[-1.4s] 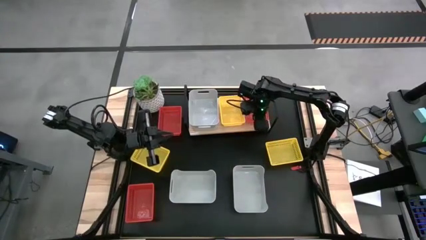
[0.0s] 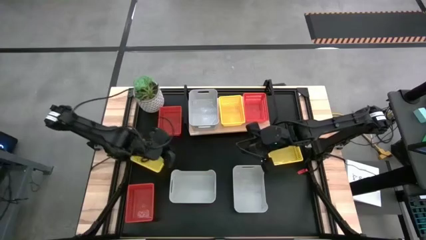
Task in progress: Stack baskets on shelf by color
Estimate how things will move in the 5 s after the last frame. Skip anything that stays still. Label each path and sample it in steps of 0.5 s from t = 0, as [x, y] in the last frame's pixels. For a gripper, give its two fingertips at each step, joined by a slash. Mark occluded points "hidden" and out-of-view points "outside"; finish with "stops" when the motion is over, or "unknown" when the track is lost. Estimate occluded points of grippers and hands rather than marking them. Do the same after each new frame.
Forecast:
left gripper: [166, 141]/[164, 159] [165, 145]/[162, 163] [163, 150]/[159, 166] [161, 149]/[159, 166] [159, 125]/[167, 147] [158, 116]/[166, 135] [158, 117]/[159, 129] [158, 118]/[155, 125] [158, 118]/[155, 125] [162, 124]/[161, 130] [171, 138]/[174, 143]
right gripper: [253, 141]/[261, 158] [257, 141]/[265, 158] [262, 141]/[269, 158] [260, 142]/[266, 159] [232, 142]/[236, 158] [206, 145]/[209, 159] [181, 148]/[184, 161] [165, 151]/[168, 163] [162, 153]/[168, 163] [173, 151]/[179, 162] [199, 146]/[204, 160]

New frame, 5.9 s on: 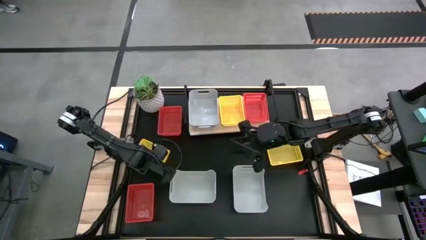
yellow plastic basket: [150, 155] [150, 155] [150, 155] [150, 154] [173, 149] [198, 141] [226, 124] [235, 107] [231, 106] stops
left gripper: [153, 158]/[164, 167] [154, 159]/[164, 168] [158, 161]/[164, 166] [159, 161]/[161, 163] [178, 160]/[180, 162] [199, 156]/[201, 158] [225, 136]/[227, 139] [233, 119]/[236, 122] [230, 120]/[232, 123] stops
right gripper: [244, 141]/[252, 157] [242, 148]/[254, 158] [242, 148]/[254, 158] [242, 148]/[254, 158] [252, 142]/[261, 151] [261, 137]/[268, 146] [271, 134]/[276, 144] [278, 139]/[282, 143] stops

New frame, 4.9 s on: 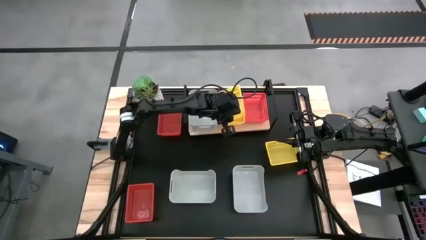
left gripper: [230, 120]/[232, 123] [229, 123]/[229, 130] [228, 125]/[227, 136] [223, 129]/[221, 143] [202, 138]/[203, 147] [180, 147]/[184, 151] [176, 145]/[176, 148] [174, 142]/[172, 149] stops
right gripper: [278, 139]/[282, 143] [276, 139]/[280, 143] [275, 139]/[279, 143] [271, 137]/[275, 141] [255, 130]/[257, 133] [239, 122]/[240, 125] [256, 141]/[262, 150] [255, 158]/[260, 167] [251, 188]/[255, 198] [251, 201]/[254, 211] [252, 204]/[253, 212]

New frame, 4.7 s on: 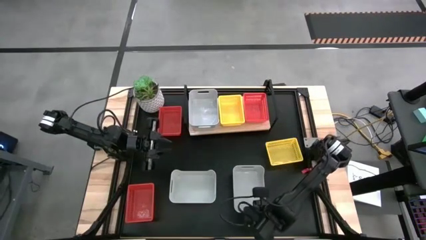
translucent white basket: [250, 189] [249, 184] [248, 180] [233, 143] [218, 112] [208, 99] [205, 100] [203, 104] stops
left gripper: [172, 141]/[171, 151] [171, 140]/[170, 150] [169, 139]/[169, 149] [166, 137]/[165, 147] [165, 137]/[164, 146] [164, 137]/[163, 145] [164, 137]/[163, 145] [164, 137]/[163, 145] [165, 135]/[164, 144] [167, 133]/[167, 142] [172, 124]/[174, 132]
right gripper: [252, 205]/[254, 215] [252, 204]/[253, 210] [252, 202]/[253, 206] [234, 164]/[235, 167] [218, 132]/[220, 134] [210, 118]/[211, 121] [207, 119]/[208, 122] [205, 120]/[207, 125] [211, 124]/[214, 132] [227, 135]/[230, 144] [237, 144]/[242, 153]

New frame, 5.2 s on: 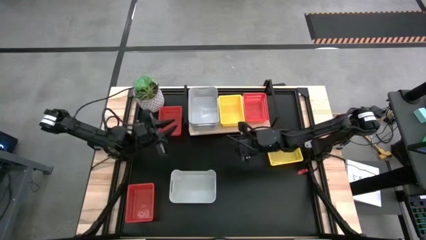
red plastic basket: [170, 121] [170, 121] [170, 121] [170, 121] [165, 121] [161, 127] [205, 147] [223, 152] [233, 152] [239, 153] [238, 153]
left gripper: [175, 119]/[178, 126] [166, 125]/[170, 134] [160, 126]/[164, 137] [162, 129]/[165, 137] [165, 131]/[167, 134] [164, 137]/[166, 140] [198, 158]/[200, 161] [215, 163]/[216, 166] [226, 163]/[226, 168] [223, 157]/[222, 165] [199, 143]/[196, 157]
right gripper: [240, 147]/[246, 155] [242, 149]/[248, 158] [242, 149]/[248, 159] [242, 149]/[248, 159] [241, 152]/[248, 161] [248, 156]/[255, 165] [263, 164]/[268, 171] [264, 167]/[269, 174] [262, 169]/[267, 176] [256, 169]/[261, 177] [242, 166]/[247, 175]

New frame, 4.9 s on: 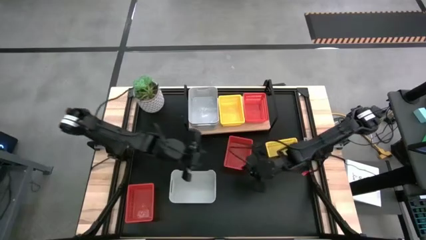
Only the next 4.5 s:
red plastic basket: [238, 153] [238, 153] [239, 152] [245, 136] [253, 111] [258, 104] [258, 107] stops
left gripper: [206, 145]/[203, 159] [194, 145]/[192, 155] stops
right gripper: [246, 167]/[252, 177] [237, 164]/[240, 173] [235, 165]/[237, 170] [246, 150]/[247, 153] [255, 127]/[257, 129] [259, 118]/[260, 121] [259, 119]/[261, 124] [258, 120]/[260, 127] [259, 131]/[261, 138] [261, 146]/[264, 153]

